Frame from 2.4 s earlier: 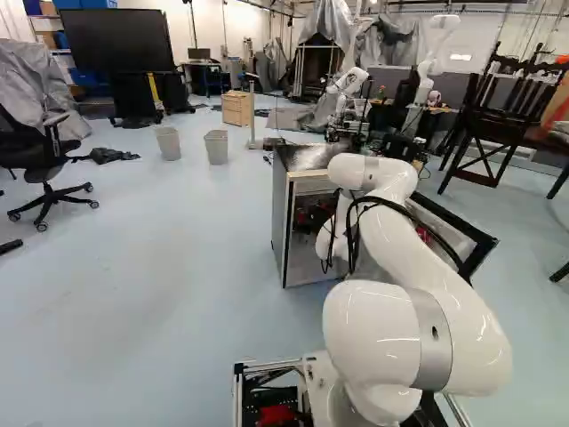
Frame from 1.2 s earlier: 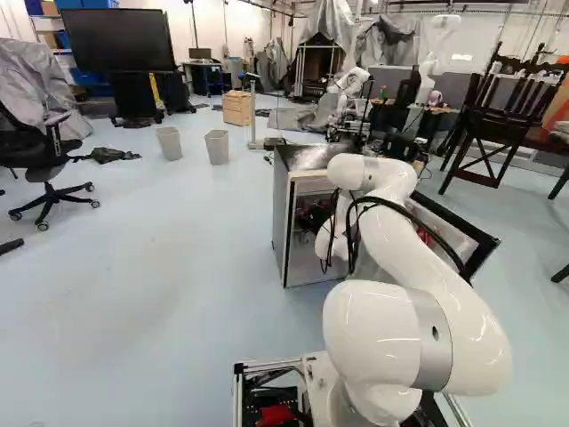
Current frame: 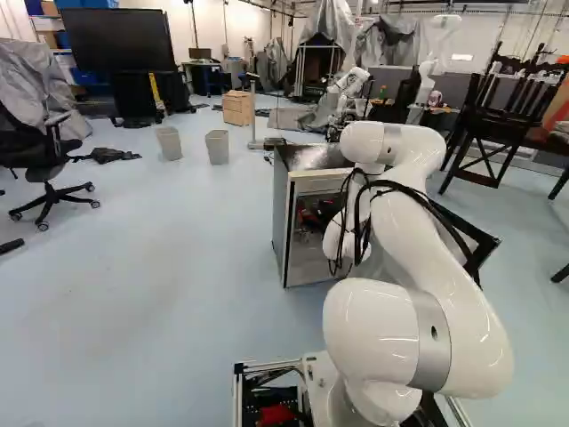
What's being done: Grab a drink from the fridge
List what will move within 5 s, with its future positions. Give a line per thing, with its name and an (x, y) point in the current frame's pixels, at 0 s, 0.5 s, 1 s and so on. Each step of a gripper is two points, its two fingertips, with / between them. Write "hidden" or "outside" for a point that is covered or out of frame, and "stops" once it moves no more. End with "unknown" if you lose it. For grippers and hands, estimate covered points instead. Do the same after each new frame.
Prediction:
red soda can: (306, 218) (312, 219) (318, 221) (325, 222) (332, 218) (338, 213) (343, 207) (344, 203) (346, 199) (347, 194) (349, 185)
robot gripper: (300, 219)/(312, 215) (306, 220)/(319, 217) (311, 222)/(325, 218) (318, 223)/(332, 219) (325, 219)/(340, 216) (330, 214)/(347, 210) (335, 207)/(352, 204) (336, 203)/(353, 200) (337, 199)/(355, 196) (338, 194)/(356, 190) (339, 185)/(358, 181)

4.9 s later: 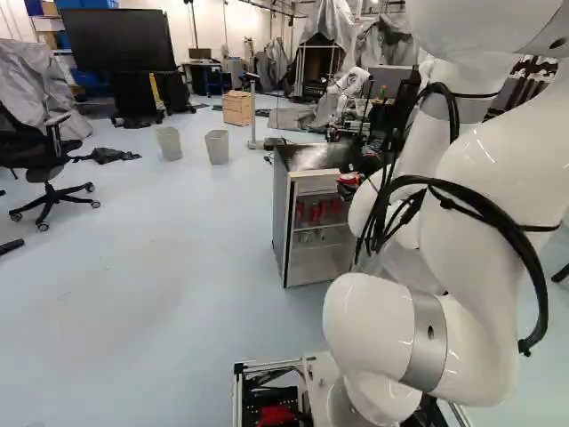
red soda can: (349, 187) (351, 178) (355, 170) hidden hidden hidden hidden hidden hidden hidden hidden
robot gripper: (339, 187)/(357, 183) (341, 178)/(360, 174) (345, 170)/(364, 166) (345, 162)/(363, 158) (339, 155)/(357, 151) (329, 149)/(346, 147) (318, 149)/(334, 148) (309, 152)/(324, 151) (303, 157)/(318, 155) stops

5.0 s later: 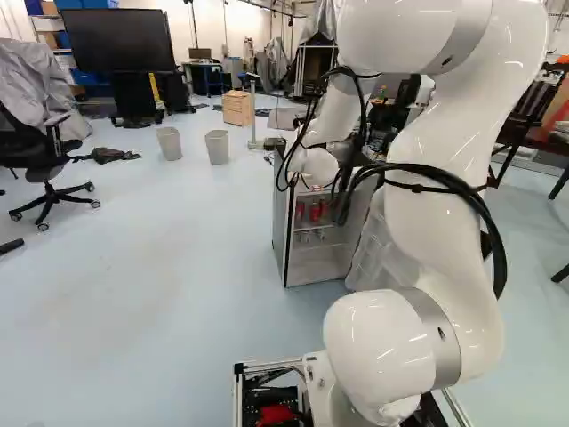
robot gripper: (302, 158)/(317, 157) (302, 158)/(317, 157) (300, 158)/(318, 157) (298, 158)/(321, 157) (298, 158)/(321, 157) (298, 158)/(321, 156) (300, 157)/(323, 155) (304, 156)/(327, 154) (309, 154)/(332, 152) (320, 154)/(343, 152) (331, 154)/(354, 153)

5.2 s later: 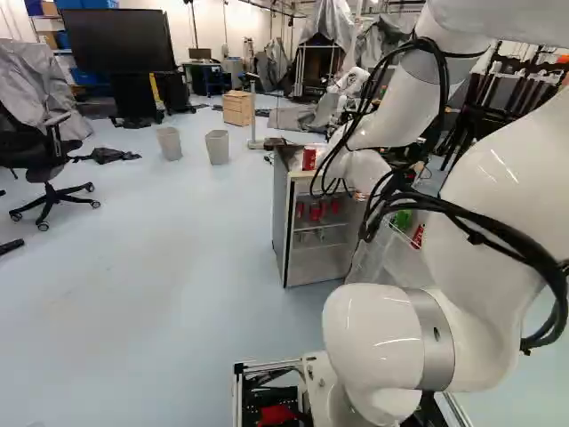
robot gripper: (336, 154)/(358, 154) (348, 154)/(369, 155) (361, 155)/(381, 157) (376, 158)/(395, 161) (391, 162)/(410, 166) (405, 170)/(423, 173) (414, 178)/(433, 182) (421, 189)/(441, 193) (425, 197)/(446, 201) stops

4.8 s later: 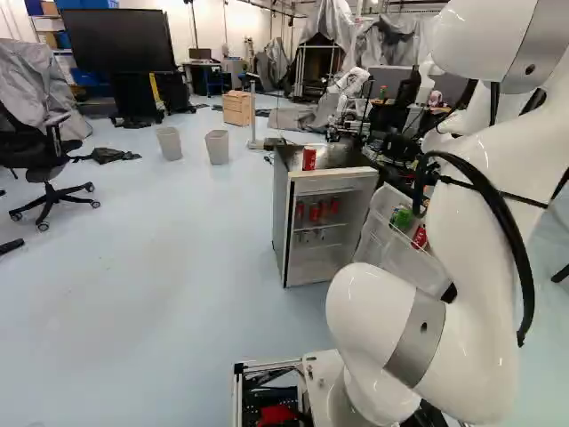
mini fridge door: (416, 256) (412, 257) (403, 258) (390, 259) (378, 259) (368, 258) (361, 257) (357, 256) (354, 255) (348, 255) (343, 253)
robot gripper: (427, 200)/(447, 204) (426, 200)/(447, 204) (425, 200)/(445, 204) (419, 200)/(441, 205) (410, 198)/(431, 206) (407, 202)/(428, 210) (402, 207)/(425, 217) (394, 212)/(420, 224) (384, 216)/(416, 233) (372, 221)/(415, 247) (358, 223)/(404, 248)

